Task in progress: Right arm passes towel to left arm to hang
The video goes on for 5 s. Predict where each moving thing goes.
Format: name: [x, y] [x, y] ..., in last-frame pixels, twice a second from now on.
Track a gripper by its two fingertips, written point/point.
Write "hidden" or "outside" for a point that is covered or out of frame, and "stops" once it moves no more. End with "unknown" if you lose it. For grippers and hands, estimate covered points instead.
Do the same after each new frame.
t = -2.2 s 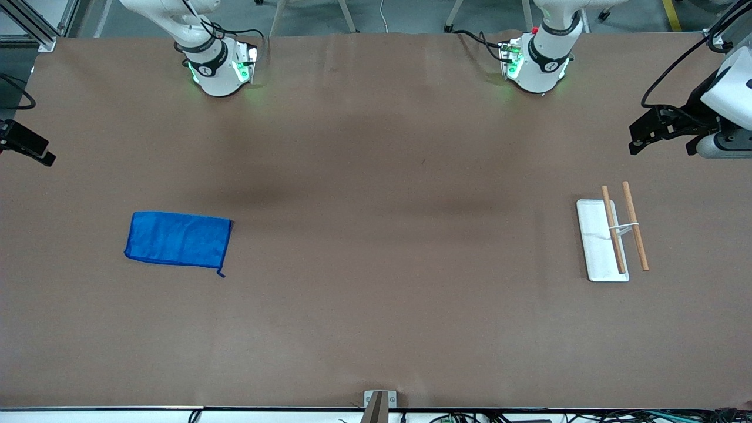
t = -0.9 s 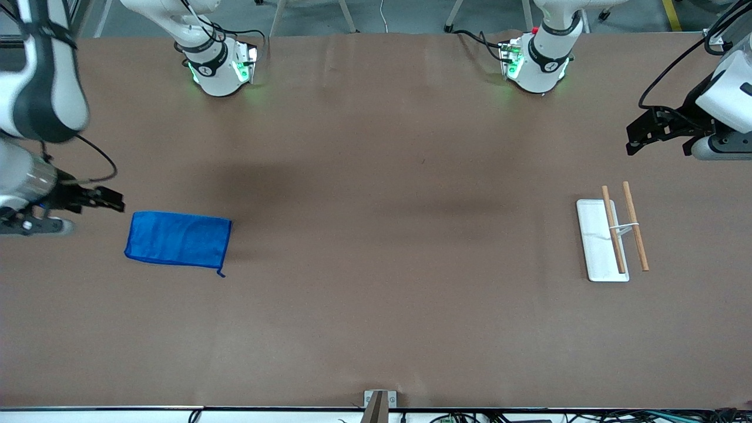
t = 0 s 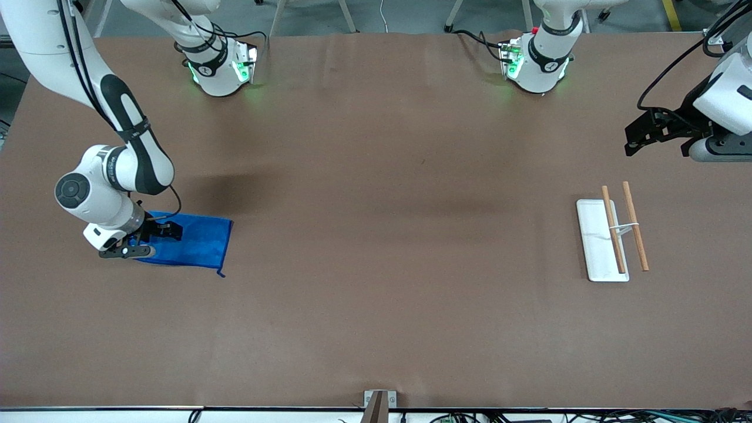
blue towel: [179, 240] [179, 240] [180, 241] [191, 238] [203, 234] [271, 201] [347, 164] [413, 133] [432, 129] [449, 126] [451, 125]
robot's left gripper: [629, 152]/[680, 152] [629, 152]/[680, 152] [629, 152]/[680, 152] [628, 153]/[679, 153] [627, 157]/[677, 157] [624, 161]/[674, 162] [598, 162]/[640, 166] [560, 152]/[594, 164] [517, 136]/[538, 152] [494, 130]/[505, 146] [481, 134]/[481, 150]
robot's right gripper: [147, 239]/[177, 237] [153, 237]/[179, 236] [162, 238]/[173, 238] [157, 235]/[162, 235] [176, 229]/[181, 228] [288, 210]/[291, 209] [372, 156]/[375, 154] [417, 122]/[418, 119] [440, 121]/[440, 119] [454, 114]/[453, 112] [456, 112]/[455, 110]

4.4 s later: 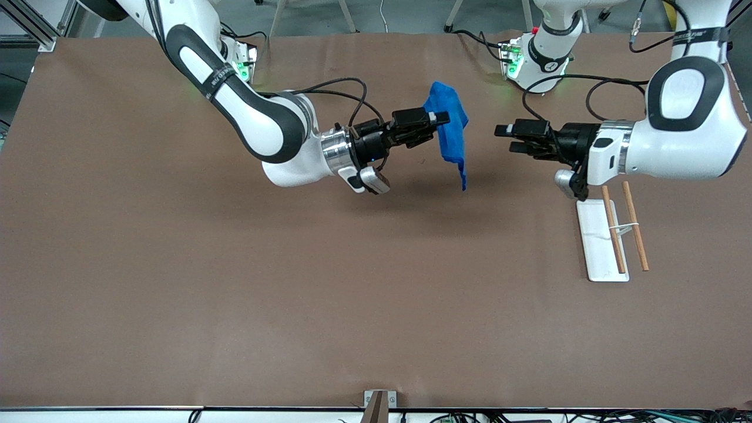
blue towel: [449, 126] [450, 125] [452, 125] [453, 125] [461, 143] [469, 164] [485, 186] [534, 210] [606, 228] [611, 227] [612, 225]
robot's left gripper: [496, 130]/[509, 145] [481, 135]/[483, 151] [475, 130]/[467, 148] [463, 127]/[455, 138] [465, 135]/[465, 136] [480, 141]/[479, 141] [509, 164]/[509, 164] [553, 194]/[553, 195] [625, 213]/[626, 213] [678, 206]/[679, 207] [670, 210]/[686, 215]
robot's right gripper: [453, 116]/[452, 114] [456, 112]/[455, 110] [457, 113]/[456, 110] [458, 114]/[458, 111] [459, 114]/[458, 111] [456, 124]/[455, 119] [387, 198]/[393, 182] [275, 251]/[298, 239] [141, 249]/[179, 246] [57, 194]/[101, 197] [6, 144]/[55, 149]

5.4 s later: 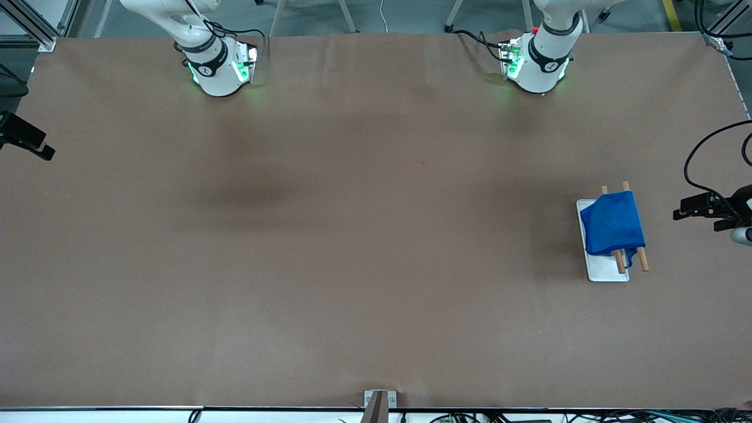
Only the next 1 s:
robot's left gripper: [675, 217]/[711, 226] [658, 200]/[705, 207] [645, 145]/[697, 147]

